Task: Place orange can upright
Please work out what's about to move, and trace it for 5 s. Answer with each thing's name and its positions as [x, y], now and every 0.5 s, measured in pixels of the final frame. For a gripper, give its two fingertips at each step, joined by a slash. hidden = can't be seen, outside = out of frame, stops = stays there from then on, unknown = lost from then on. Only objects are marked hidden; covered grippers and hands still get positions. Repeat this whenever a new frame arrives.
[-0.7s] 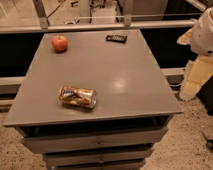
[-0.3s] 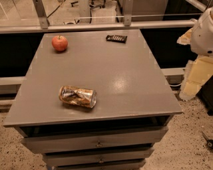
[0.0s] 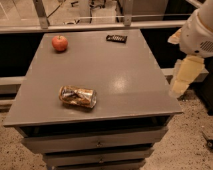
orange soda can: [78, 97] [78, 97] [78, 97] [78, 97] [78, 97] [78, 97] [78, 97] [78, 97] [78, 95] [78, 87] [81, 66]
robot gripper: [173, 96]/[169, 41] [139, 94]/[139, 44] [113, 95]/[116, 48] [95, 97]/[99, 53] [83, 100]/[88, 56] [77, 106]/[82, 62] [71, 112]/[78, 69] [70, 108]/[75, 83] [69, 104]/[74, 85] [69, 95]/[74, 77] [69, 72]/[77, 56]

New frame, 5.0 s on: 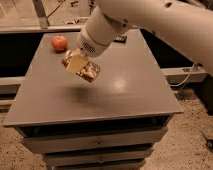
orange soda can: [81, 66] [83, 54] [83, 48] [82, 53] [87, 58] [95, 64] [101, 71] [105, 76] [110, 79] [112, 79] [112, 79]
robot gripper: [69, 72]/[77, 56] [72, 57]/[78, 41] [74, 50]/[80, 34] [75, 58]/[81, 38] [81, 63]/[87, 42] [89, 69]/[96, 47] [96, 77]/[102, 56] [102, 82]/[107, 62] [106, 83]/[111, 64] [117, 85]/[118, 60] [140, 91]/[128, 48]

